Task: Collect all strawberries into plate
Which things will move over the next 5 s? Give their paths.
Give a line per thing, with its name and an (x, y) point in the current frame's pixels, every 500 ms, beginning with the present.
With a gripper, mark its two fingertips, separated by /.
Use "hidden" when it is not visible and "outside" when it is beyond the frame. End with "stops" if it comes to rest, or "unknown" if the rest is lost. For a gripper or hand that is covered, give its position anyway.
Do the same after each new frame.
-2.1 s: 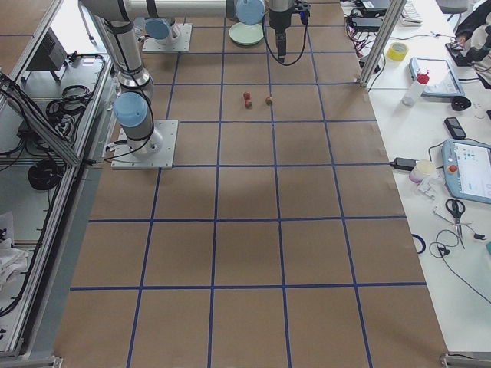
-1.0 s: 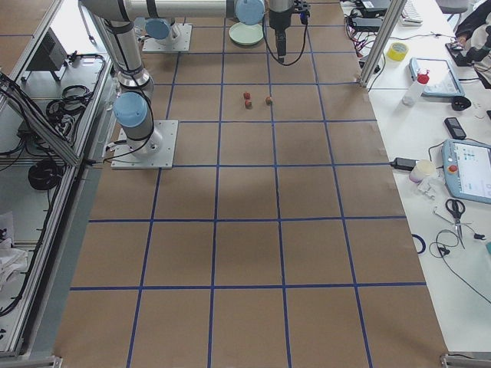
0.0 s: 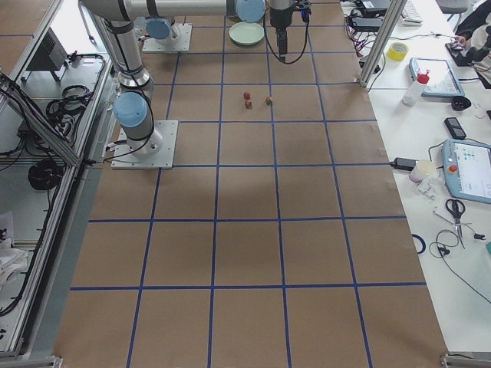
red strawberry: (269, 100) (269, 100) (269, 100) (269, 100) (269, 100) (269, 100) (269, 100) (261, 90) (251, 75) (246, 68) (247, 69)
robot's right gripper: (281, 47)/(283, 61) (279, 51)/(281, 65) (275, 63)/(273, 77) (277, 76)/(274, 88) (272, 92)/(269, 104) (269, 96)/(266, 108) (269, 100)/(267, 104) (267, 83)/(265, 88) (251, 65)/(250, 70) (246, 65)/(244, 72) (254, 64)/(251, 76)

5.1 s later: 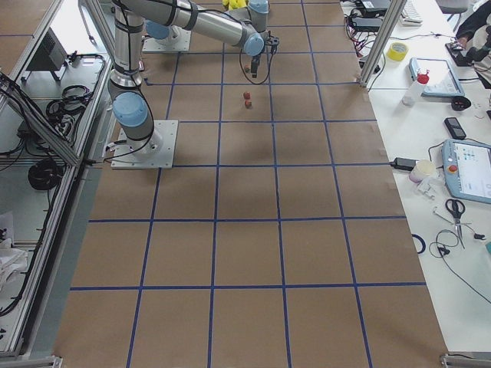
red strawberry: (246, 96) (246, 96) (246, 96) (246, 96) (246, 96) (246, 89) (246, 81) (246, 74) hidden hidden hidden
robot's left gripper: outside/(256, 4) outside/(256, 4) outside/(255, 5) outside/(254, 6) outside/(253, 5) outside/(253, 5) outside/(253, 4) outside/(253, 2) outside/(254, 1) outside outside
robot's right gripper: (257, 66)/(254, 78) (259, 76)/(254, 88) (255, 88)/(244, 95) (253, 92)/(242, 98) (249, 95)/(245, 98) (252, 84)/(249, 87) (253, 72)/(251, 76) (255, 68)/(249, 79) (262, 78)/(256, 90) (253, 95)/(247, 107) (250, 102)/(245, 111)

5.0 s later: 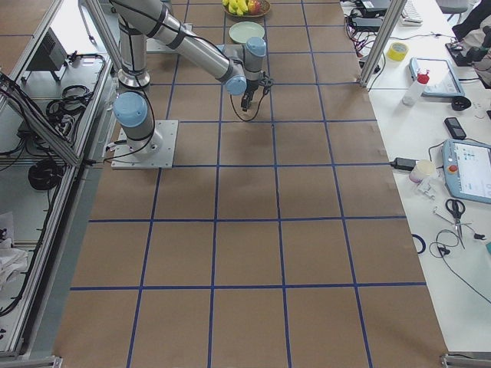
red strawberry: (248, 104) (248, 104) (256, 81) (259, 74) stops
robot's left gripper: outside outside outside outside outside outside outside outside/(251, 8) (256, 24)/(257, 34) (258, 46)/(259, 55) (261, 61)/(261, 70)
robot's right gripper: (250, 101)/(245, 112) (250, 104)/(248, 108) (258, 82)/(256, 86) (262, 68)/(259, 73) (261, 65)/(255, 75) (266, 60)/(263, 72) (267, 59)/(266, 73) (267, 42)/(267, 57) (273, 33)/(272, 48) stops

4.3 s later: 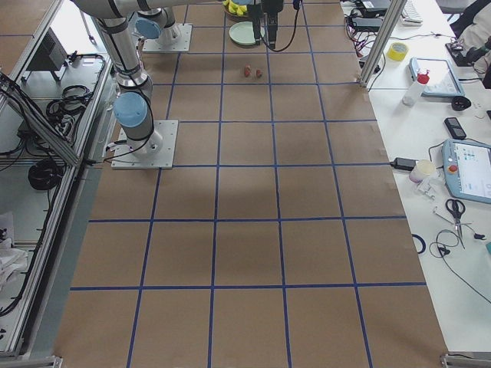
red strawberry: (259, 74) (259, 74) (259, 74) (259, 74) hidden hidden hidden (250, 26) (250, 27) (249, 28) hidden
robot's left gripper: (257, 37)/(258, 47) (260, 54)/(261, 64) (260, 66)/(260, 75) (261, 71)/(261, 75) (270, 50)/(270, 54) (265, 26)/(266, 30) (253, 24)/(254, 28) (250, 23)/(250, 27) (251, 14)/(252, 24) (249, 22)/(254, 33) (245, 37)/(253, 47)

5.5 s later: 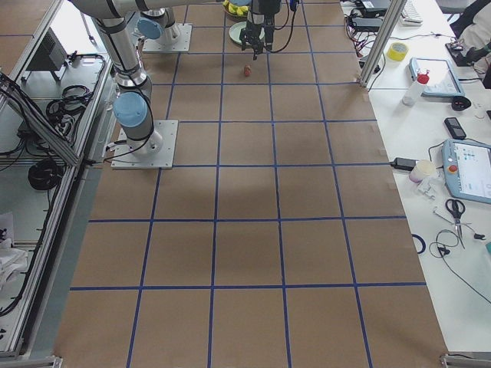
red strawberry: (247, 69) (247, 69) (248, 68) (251, 62) (255, 57) (254, 45) (253, 32) stops
robot's left gripper: (243, 51)/(254, 60) (241, 60)/(253, 68) (241, 64)/(252, 71) (244, 69)/(250, 73) (253, 57)/(257, 61) (256, 32)/(259, 37) (249, 25)/(251, 30) (248, 20)/(252, 30) (249, 28)/(257, 37) (248, 46)/(260, 53) (248, 60)/(260, 67)

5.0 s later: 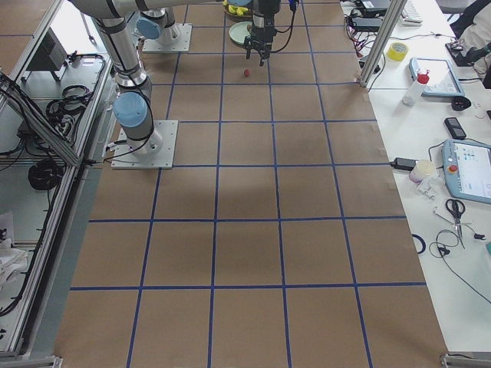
red strawberry: (246, 74) (246, 74) (248, 67) (252, 56) (255, 45) (250, 38) (240, 33) (236, 31) stops
robot's left gripper: (248, 60)/(260, 66) (242, 68)/(254, 75) (245, 71)/(251, 75) (252, 68)/(254, 69) (256, 48)/(258, 50) (251, 25)/(253, 27) (247, 15)/(252, 23) outside/(261, 7) outside outside outside

